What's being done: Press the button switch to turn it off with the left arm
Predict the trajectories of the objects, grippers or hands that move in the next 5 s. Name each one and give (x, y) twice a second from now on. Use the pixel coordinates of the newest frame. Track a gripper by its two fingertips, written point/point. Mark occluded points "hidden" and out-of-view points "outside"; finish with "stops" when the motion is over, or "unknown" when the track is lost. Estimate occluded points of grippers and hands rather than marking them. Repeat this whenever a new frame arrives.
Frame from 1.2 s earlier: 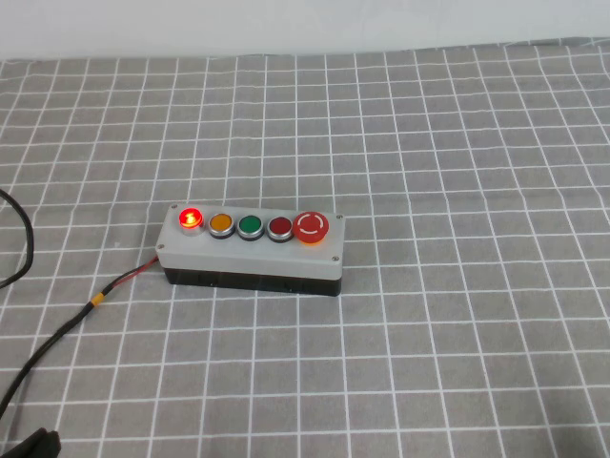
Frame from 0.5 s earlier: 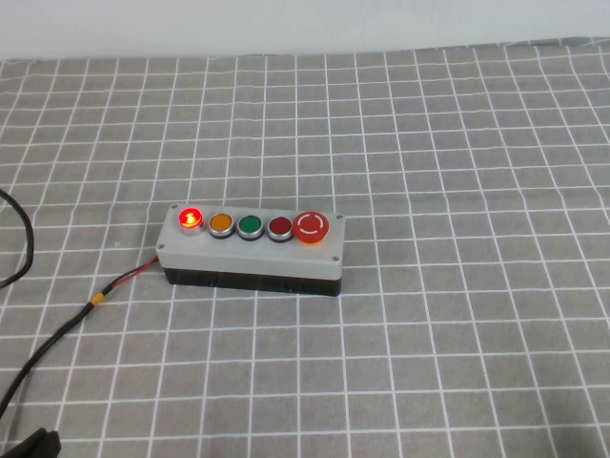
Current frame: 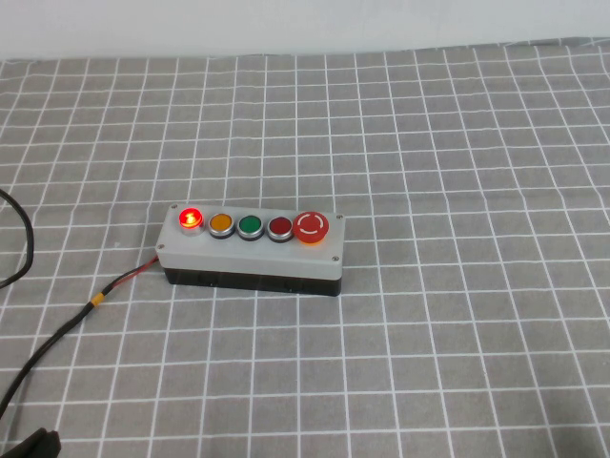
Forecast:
robot's left gripper: (47, 451)/(47, 451) (48, 449)/(48, 449) (19, 391)/(19, 391) (49, 331)/(49, 331) (142, 230)/(142, 230) (185, 214)/(185, 214) (193, 223)/(193, 223) (193, 221)/(193, 221) (194, 227)/(194, 227) (155, 146)/(155, 146) outside

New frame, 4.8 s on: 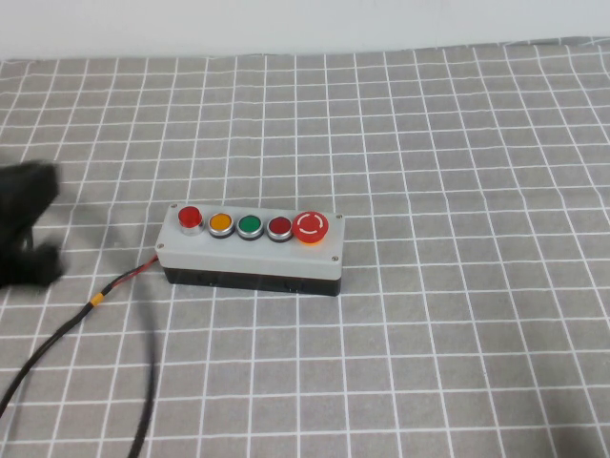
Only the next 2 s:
robot's left gripper: (42, 182)/(42, 182) outside outside outside (34, 445)/(34, 445)

